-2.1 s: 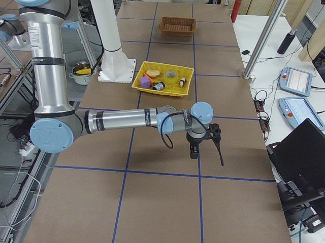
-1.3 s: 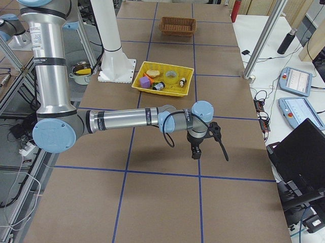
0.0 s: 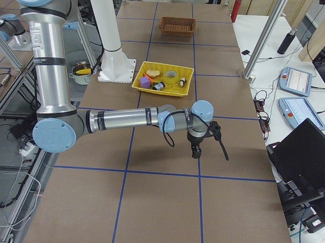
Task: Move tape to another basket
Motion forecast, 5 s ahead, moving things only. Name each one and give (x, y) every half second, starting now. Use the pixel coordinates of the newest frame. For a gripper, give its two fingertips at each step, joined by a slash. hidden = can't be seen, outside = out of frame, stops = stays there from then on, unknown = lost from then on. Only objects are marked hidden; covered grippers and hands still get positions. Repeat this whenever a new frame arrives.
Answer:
robot's left gripper: outside outside outside/(188, 1) outside/(187, 4) (187, 2)/(186, 6) stops
robot's right gripper: (190, 140)/(194, 156) (190, 140)/(194, 155) (186, 127)/(192, 141) (182, 105)/(187, 117) (181, 80)/(184, 91) (175, 72)/(178, 82) (171, 74)/(174, 83) (171, 74)/(173, 83) (171, 75)/(173, 84) (171, 78)/(173, 84) (172, 75)/(172, 77)

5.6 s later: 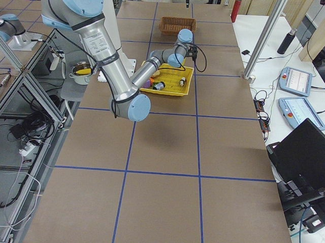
yellow tape roll: hidden (173, 44) (172, 40) (170, 34) (169, 27) (167, 24) (165, 22) (163, 20) (163, 19) stops
robot's left gripper: (187, 6)/(186, 9) (188, 11)/(188, 12) (188, 14)/(188, 13) (186, 18)/(185, 16) (181, 21)/(183, 15) (175, 20)/(180, 10) (172, 15)/(179, 3) (169, 15)/(176, 4) (167, 16)/(174, 4) stops
robot's right gripper: (176, 66)/(176, 68) (175, 52)/(175, 55) (172, 42)/(171, 45) (171, 39)/(170, 42) (168, 34)/(168, 37) (165, 30)/(165, 33) (163, 28)/(162, 31) (160, 26)/(159, 29) (161, 24)/(160, 27) (161, 24)/(160, 27) (163, 22)/(162, 25)

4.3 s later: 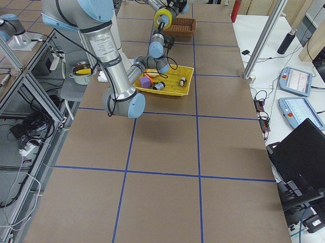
yellow tape roll: (163, 19) (164, 18) (165, 17) (166, 16) (166, 16) (170, 16) (185, 14) (191, 10) (198, 6) (197, 7) (190, 11)
robot's left gripper: (166, 15)/(173, 3) (165, 15)/(172, 4) (167, 13)/(170, 8) (167, 13)/(169, 9) (167, 13)/(169, 10) (170, 13)/(171, 10) (186, 13)/(186, 11) (195, 14)/(196, 13) (201, 8)/(201, 8) (194, 9)/(195, 9) (185, 14)/(185, 16)
robot's right gripper: (161, 24)/(160, 27) (163, 23)/(162, 25) (163, 22)/(162, 25) (164, 22)/(162, 27) (167, 20)/(162, 32) (175, 31)/(171, 43) (186, 58)/(185, 72) (199, 85)/(201, 100) (208, 113)/(212, 128) (201, 133)/(207, 147) (188, 137)/(194, 152)

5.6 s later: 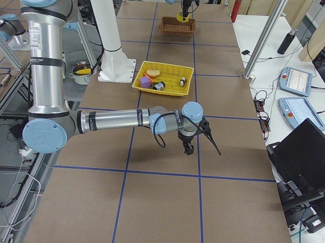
yellow tape roll: (183, 17) (181, 20) (180, 23) (179, 26) stops
robot's left gripper: (182, 21)/(182, 22) (179, 26)/(179, 28) (178, 29)/(179, 30) (178, 26)/(179, 30) (180, 18)/(180, 23) (185, 6)/(183, 10) (185, 0)/(184, 4) outside/(188, 1) outside stops
robot's right gripper: (179, 136)/(186, 151) (179, 132)/(185, 146) (179, 131)/(185, 145) (179, 129)/(186, 144) (183, 124)/(189, 139) (188, 125)/(194, 141) (191, 130)/(196, 147) (192, 134)/(197, 150) (193, 134)/(198, 151) (194, 138)/(199, 154) (187, 142)/(192, 159)

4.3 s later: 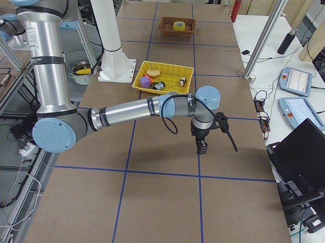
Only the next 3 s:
robot's right gripper: (194, 136)/(199, 153) (189, 141)/(193, 158) (187, 143)/(191, 159) stops

